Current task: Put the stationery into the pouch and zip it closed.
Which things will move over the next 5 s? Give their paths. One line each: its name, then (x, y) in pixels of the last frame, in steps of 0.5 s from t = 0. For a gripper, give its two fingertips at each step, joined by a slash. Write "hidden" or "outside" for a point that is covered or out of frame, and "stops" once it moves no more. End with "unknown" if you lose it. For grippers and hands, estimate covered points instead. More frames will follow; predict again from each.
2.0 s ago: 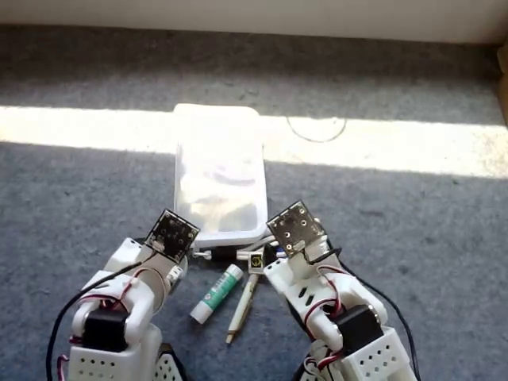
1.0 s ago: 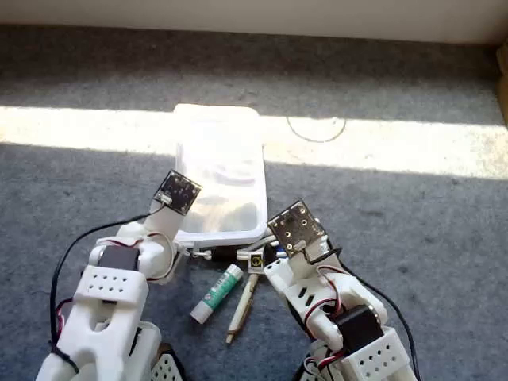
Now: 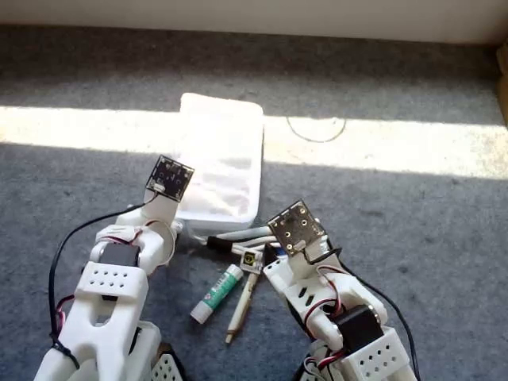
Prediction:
translucent white zipper pouch: (218, 162) (227, 159) (232, 157) (231, 157) (227, 156) (222, 154) (221, 153) (220, 153) (216, 152) (212, 151) (210, 151)
left gripper: (171, 213)/(182, 219) (176, 204)/(182, 209) (178, 199)/(182, 203) (177, 198)/(181, 202) (177, 198)/(181, 202) (174, 197)/(178, 201) (174, 197)/(178, 201) (172, 197)/(176, 201) (169, 196)/(173, 200) (166, 196)/(169, 200) (164, 195)/(168, 199)
right gripper: (268, 243)/(284, 232) (261, 252)/(286, 230) (251, 264)/(283, 231) (222, 266)/(250, 229) (209, 265)/(233, 229) (201, 260)/(225, 227) (201, 257)/(221, 232) (200, 251)/(212, 236) (199, 246)/(208, 235) (198, 242)/(206, 232) (200, 237)/(207, 229)

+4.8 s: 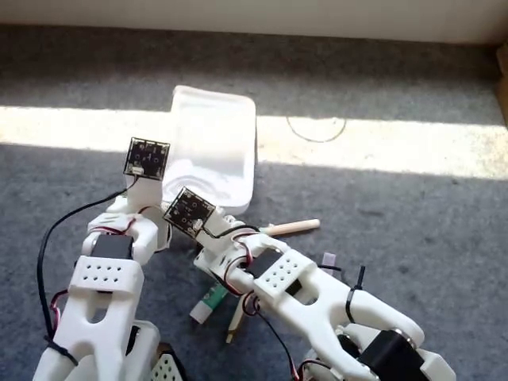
translucent white zipper pouch: (210, 151) (210, 151) (211, 151) (214, 152) (218, 153) (222, 154) (218, 154) stops
left gripper: (164, 195)/(167, 199) (164, 196)/(168, 200) (165, 196)/(169, 200) (164, 195)/(168, 199) (162, 195)/(166, 199) (161, 194)/(165, 198) (158, 193)/(162, 197) (158, 193)/(162, 197) (157, 193)/(161, 197) (154, 193)/(158, 197) (152, 193)/(156, 197)
right gripper: (198, 239)/(204, 231) (205, 234)/(211, 226) (211, 229)/(218, 222) (218, 226)/(225, 219) (225, 224)/(232, 217) (231, 222)/(239, 215) (243, 215)/(251, 208) (252, 211)/(260, 204) (257, 206)/(266, 199) (249, 209)/(258, 202) (241, 213)/(250, 205)

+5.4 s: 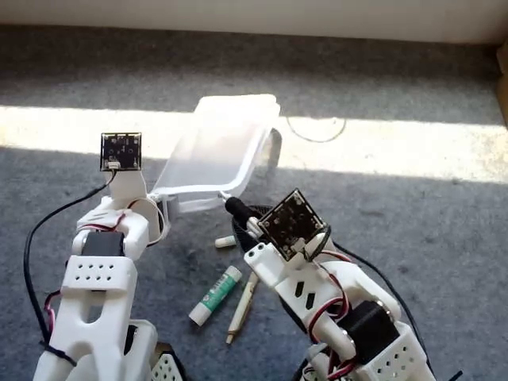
translucent white zipper pouch: (217, 153) (215, 153) (210, 154) (202, 157) (193, 161) (184, 168) (179, 176) (183, 175) (185, 162) (185, 157) (186, 152)
left gripper: (149, 193)/(153, 197) (148, 188)/(152, 192) (147, 186)/(151, 190) (144, 186)/(148, 190) (140, 183)/(144, 187) (133, 175)/(137, 179) (129, 175)/(133, 179) (132, 172)/(136, 176) (134, 160)/(138, 164) (138, 159)/(142, 163) (141, 158)/(145, 162)
right gripper: (235, 215)/(244, 207) (237, 216)/(246, 208) (248, 212)/(264, 201) (269, 200)/(304, 185) (284, 192)/(328, 175) (286, 190)/(330, 175) (296, 185)/(340, 172) (298, 184)/(342, 172) (301, 187)/(343, 176) (306, 196)/(346, 186) (312, 204)/(349, 196)

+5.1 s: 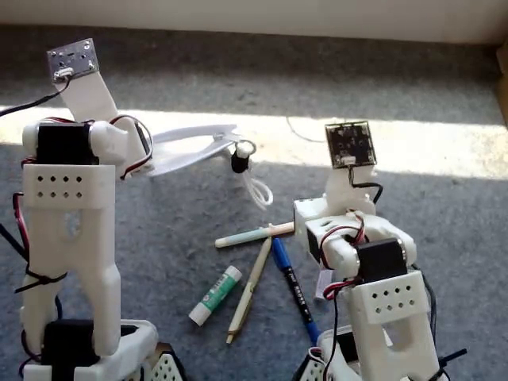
left gripper: (142, 158)/(146, 162) (140, 161)/(144, 165) (139, 162)/(143, 166) (139, 162)/(143, 166) (139, 162)/(143, 166) (139, 162)/(143, 166) (141, 164)/(145, 168) (141, 164)/(145, 168) (141, 164)/(145, 168) (134, 164)/(137, 167) (134, 164)/(138, 167)
right gripper: (313, 206)/(350, 198) (314, 227)/(351, 225) (316, 248)/(351, 250) (319, 259)/(354, 262) (322, 256)/(358, 262) (323, 252)/(358, 259) (313, 256)/(343, 265) (308, 260)/(338, 269) (314, 267)/(344, 274) stops

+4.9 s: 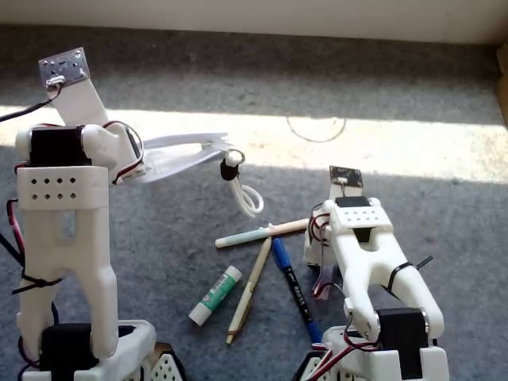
purple eraser: (325, 276) (325, 276) (325, 276) (321, 272) (315, 258) hidden hidden hidden (234, 187) (221, 183) hidden
right gripper: (314, 271)/(341, 275) (313, 268)/(340, 271) (313, 268)/(338, 271) (315, 266)/(328, 268) (309, 253)/(323, 254) (288, 227)/(303, 224) (266, 215)/(279, 206) (245, 207)/(254, 193) (223, 198)/(231, 180) (201, 179)/(213, 162) (185, 156)/(201, 141)

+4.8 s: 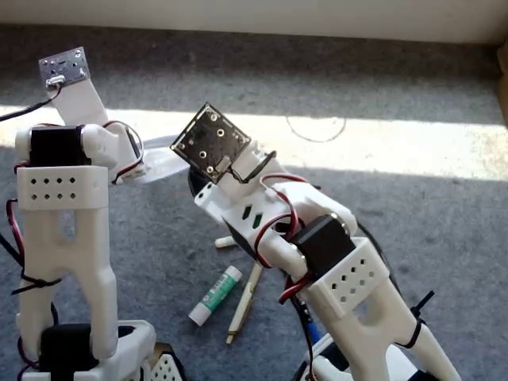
purple eraser: hidden hidden hidden (164, 136) (168, 140) (173, 145) (176, 149) (176, 153) (168, 157) (161, 161) (156, 164)
right gripper: (191, 164)/(206, 149) (176, 143)/(193, 128) (161, 137)/(176, 121) (145, 131)/(160, 113) (147, 134)/(161, 117) (153, 140)/(167, 124) (157, 144)/(171, 129) (160, 148)/(174, 133) (169, 153)/(184, 136) (178, 158)/(194, 138) (185, 162)/(202, 141)

